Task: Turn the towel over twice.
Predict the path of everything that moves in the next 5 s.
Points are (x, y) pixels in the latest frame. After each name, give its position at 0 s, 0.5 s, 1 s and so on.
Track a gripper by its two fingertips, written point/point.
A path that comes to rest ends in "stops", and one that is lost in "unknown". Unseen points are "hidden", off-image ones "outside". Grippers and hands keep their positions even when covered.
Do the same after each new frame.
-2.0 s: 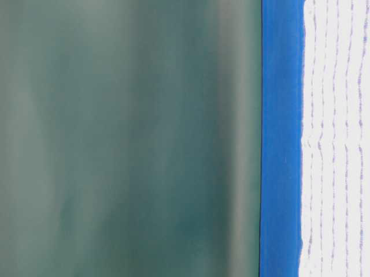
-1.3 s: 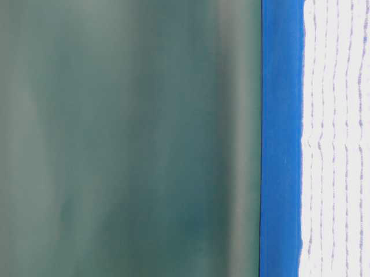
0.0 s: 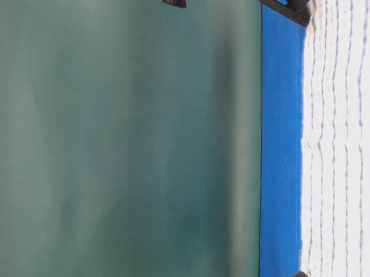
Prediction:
blue and white striped towel: (341, 141) (341, 141) (330, 143) (290, 143) (238, 140) (204, 140) (216, 137) (248, 140) (306, 137) (337, 138) (338, 138)
left gripper: (305, 274)/(307, 276) (302, 268)/(305, 272) (269, 268)/(272, 271) (194, 256)/(197, 260) (132, 253)/(135, 256) (99, 258)/(103, 261) (115, 257)/(119, 260) outside outside outside outside
right gripper: (306, 25)/(309, 21) (304, 24)/(306, 21) (285, 25)/(288, 22) (221, 27)/(224, 24) (142, 34)/(146, 30) (109, 27)/(112, 24) (110, 17)/(114, 13) outside outside outside outside

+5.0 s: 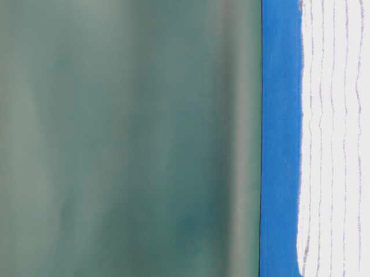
blue and white striped towel: (338, 138) (338, 138) (338, 138) (338, 138) (338, 138) (338, 139) (335, 140) (309, 139) (245, 136) (208, 136) (220, 136)
left gripper: outside outside outside outside (268, 256)/(272, 262) (304, 253)/(309, 258) (298, 248)/(301, 253) (251, 247)/(254, 251) (155, 229)/(159, 230) (116, 231)/(121, 232) outside
right gripper: outside outside outside outside (262, 13)/(266, 9) (301, 14)/(305, 9) (296, 18)/(299, 14) (255, 23)/(258, 19) (159, 34)/(163, 31) (118, 32)/(122, 28) outside

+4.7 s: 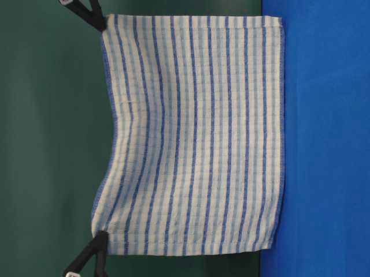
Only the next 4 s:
blue and white striped towel: (194, 136) (236, 136) (278, 136) (328, 140) (334, 142) stops

